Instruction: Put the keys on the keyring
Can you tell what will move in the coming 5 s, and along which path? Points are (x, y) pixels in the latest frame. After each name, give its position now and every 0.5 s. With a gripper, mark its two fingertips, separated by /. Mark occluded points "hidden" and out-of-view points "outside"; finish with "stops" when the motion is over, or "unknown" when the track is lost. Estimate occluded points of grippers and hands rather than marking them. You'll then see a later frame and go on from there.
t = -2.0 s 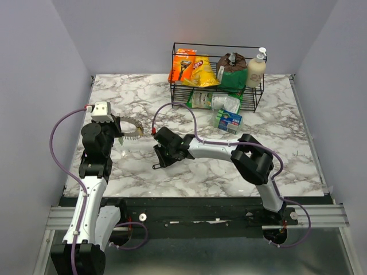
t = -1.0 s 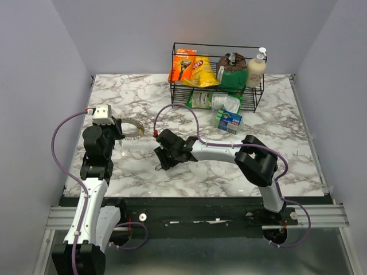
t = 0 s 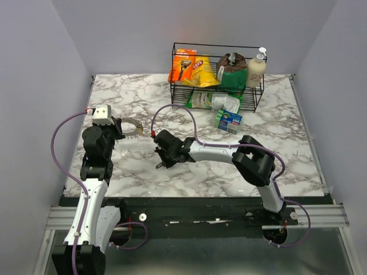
large metal keyring with clips: (130, 128) (131, 130) (135, 131) (159, 134) (160, 134) (162, 134) (171, 139) (173, 139) (177, 143) (183, 145) (188, 145)
key with black tag: (160, 165) (166, 164) (181, 167) (189, 167) (193, 156) (199, 151) (203, 148) (204, 150) (205, 149) (205, 146) (205, 146)
robot's left gripper: (120, 118)/(120, 118) (121, 118)/(121, 118) (127, 118)/(127, 118) (152, 123)/(152, 123) (158, 124)/(158, 124) (156, 119)/(156, 119) (165, 127)/(165, 127) (168, 129)/(168, 129) (175, 131)/(175, 131) (182, 134)/(182, 134) (188, 135)/(188, 135)
robot's right gripper: (164, 165)/(165, 164) (171, 163)/(171, 163) (188, 166)/(188, 166) (196, 166)/(196, 166) (196, 155)/(196, 155) (200, 146)/(200, 146) (206, 142)/(206, 142) (206, 146)/(206, 146) (206, 145)/(206, 145) (208, 141)/(208, 141) (207, 141)/(207, 141)

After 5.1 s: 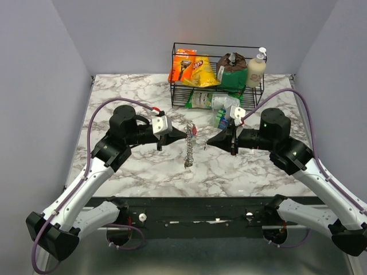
key with black tag: (205, 146) (204, 143) (198, 140) (194, 142) (193, 143) (192, 143) (191, 144) (192, 146) stops
robot's right gripper: (207, 141)/(207, 141) (207, 139)/(207, 139) (200, 134)/(200, 134) (195, 138)/(195, 138) (194, 138)/(194, 138) (192, 139)/(192, 139) (191, 138)/(191, 138) (190, 139)/(190, 139) (190, 138)/(190, 138) stops

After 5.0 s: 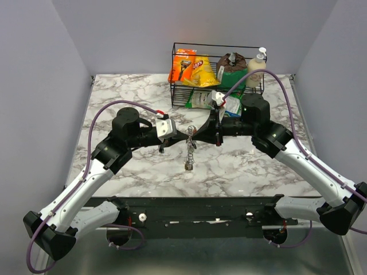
robot's right gripper: (192, 137)/(192, 137) (190, 137)/(190, 137) (192, 135)/(192, 135) (192, 134)/(192, 134) (192, 134)/(192, 134) (192, 135)/(193, 133) (199, 140)/(207, 120) (200, 148)/(204, 124) (197, 147)/(197, 131) (196, 145)/(196, 134) (195, 144)/(195, 136)

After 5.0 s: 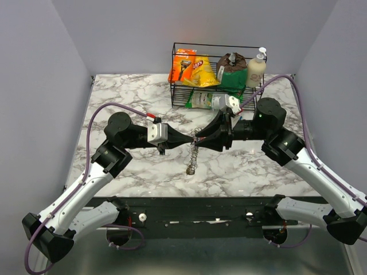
large metal keyring with clips: (194, 151) (193, 151) (194, 152) (195, 152) (196, 154) (198, 156) stops
key with black tag: (196, 147) (196, 147) (196, 148) (196, 148) (198, 149) (200, 151) stops
robot's left gripper: (194, 139)/(194, 139) (194, 140)/(194, 140) (194, 141)/(194, 141) (194, 139)/(194, 142) (192, 133)/(193, 142) (196, 127)/(196, 140) (200, 135)/(200, 145) (201, 142)/(201, 148) (201, 146)/(201, 146) stops
robot's right gripper: (195, 144)/(195, 136) (195, 141)/(195, 138) (195, 139)/(195, 139) (195, 140)/(195, 140) (196, 141)/(196, 141) (199, 144)/(199, 144) (200, 146)/(200, 146) (201, 146)/(201, 146) (201, 147)/(201, 147) (200, 154)/(203, 137) (204, 152)/(209, 129)

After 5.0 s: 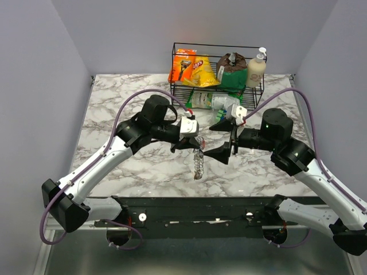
large metal keyring with clips: (198, 158) (202, 156) (202, 152) (200, 149) (197, 148) (198, 149) stops
key with black tag: (201, 152) (204, 150) (205, 144) (203, 141) (200, 140) (201, 141) (201, 143) stops
robot's left gripper: (200, 147)/(200, 147) (203, 145)/(203, 145) (202, 139)/(202, 139) (199, 136)/(199, 136) (195, 135)/(195, 135) (196, 136)/(196, 136) (197, 137)/(197, 137) stops
robot's right gripper: (204, 152)/(209, 129) (206, 146)/(211, 124) (211, 143)/(215, 121) (214, 141)/(217, 120) (212, 143)/(211, 123) (209, 140)/(207, 123) (205, 142)/(202, 127) (204, 141)/(201, 129) (204, 141)/(202, 130) (204, 139)/(201, 129) (202, 135)/(202, 134)

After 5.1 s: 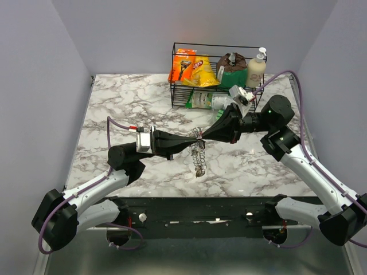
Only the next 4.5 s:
robot's right gripper: (202, 135)/(202, 135) (203, 138)/(203, 138) (206, 142)/(206, 140) (206, 145)/(204, 133) (204, 144)/(202, 137) (203, 141)/(203, 141) (203, 141)/(203, 141) (203, 143)/(203, 143) (201, 144)/(201, 144) (199, 143)/(199, 143)

